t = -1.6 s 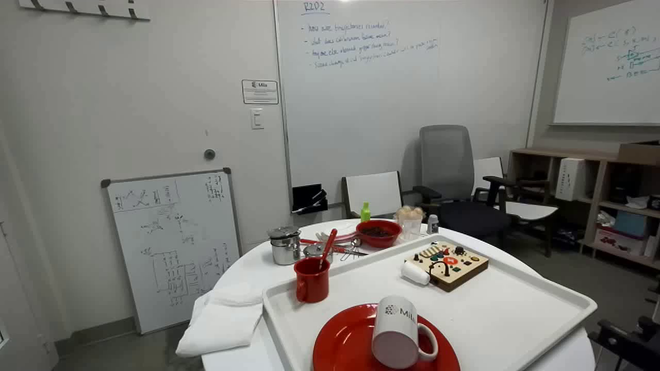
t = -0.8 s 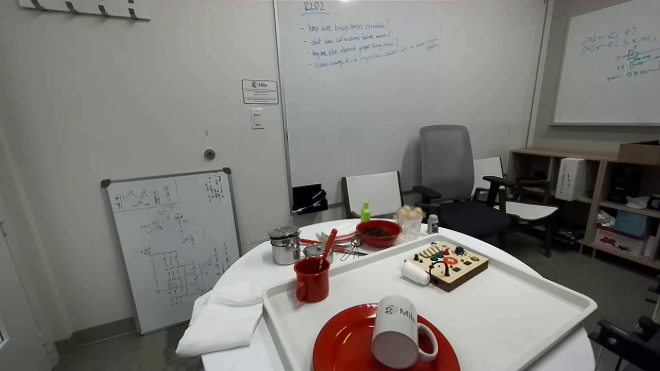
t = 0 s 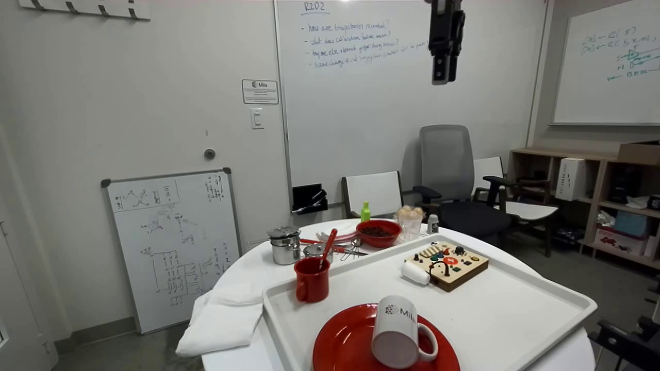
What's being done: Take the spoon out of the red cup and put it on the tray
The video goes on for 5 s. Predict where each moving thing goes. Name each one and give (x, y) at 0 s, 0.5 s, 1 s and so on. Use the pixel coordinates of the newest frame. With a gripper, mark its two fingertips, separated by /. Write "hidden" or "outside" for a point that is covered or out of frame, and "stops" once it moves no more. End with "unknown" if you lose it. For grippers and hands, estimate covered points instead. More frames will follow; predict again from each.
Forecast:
gripper: (447, 81)/(438, 85) (426, 99)/(417, 103) (425, 112)/(417, 118) (388, 141)/(382, 152) (352, 170)/(346, 181) (337, 198)/(329, 206) (338, 199)/(329, 207) (349, 209)/(340, 218) (348, 219)/(336, 226) (342, 224)/(329, 230) (341, 229)/(327, 234)

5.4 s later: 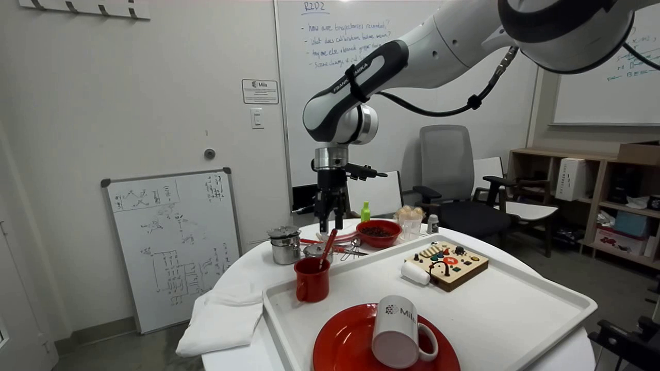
red-handled metal spoon: (323, 262) (323, 262) (321, 262) (321, 257) (316, 239) (306, 215) (330, 213) (345, 223) (353, 241) (360, 259) (361, 267)
gripper: (340, 230)/(326, 235) (341, 234)/(328, 239) (337, 240)/(333, 242) (333, 237)/(330, 238) (319, 214)/(317, 215) (310, 192)/(308, 193) (330, 183)/(327, 184) (367, 196)/(365, 197) (382, 221)/(379, 221) (372, 233)/(369, 233) (362, 235)/(359, 235)

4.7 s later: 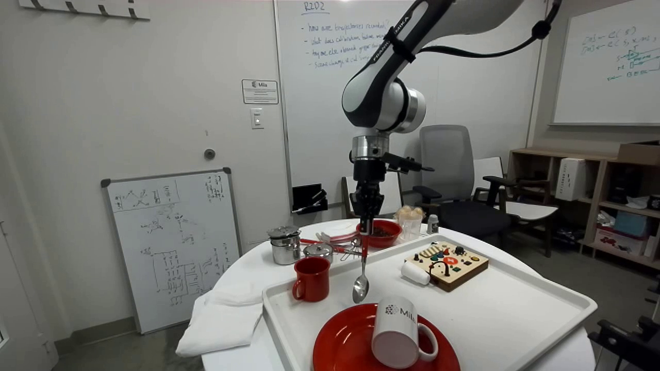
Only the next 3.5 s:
red-handled metal spoon: (363, 265) (360, 268) (356, 270) (355, 273) (358, 277) (357, 284) (351, 297) (350, 300)
gripper: (369, 234)/(366, 235) (359, 236)/(356, 237) (358, 243)/(355, 243) (365, 246)/(361, 245) (371, 252)/(364, 250) (381, 261)/(360, 256) (383, 261)/(357, 254) (386, 253)/(358, 252)

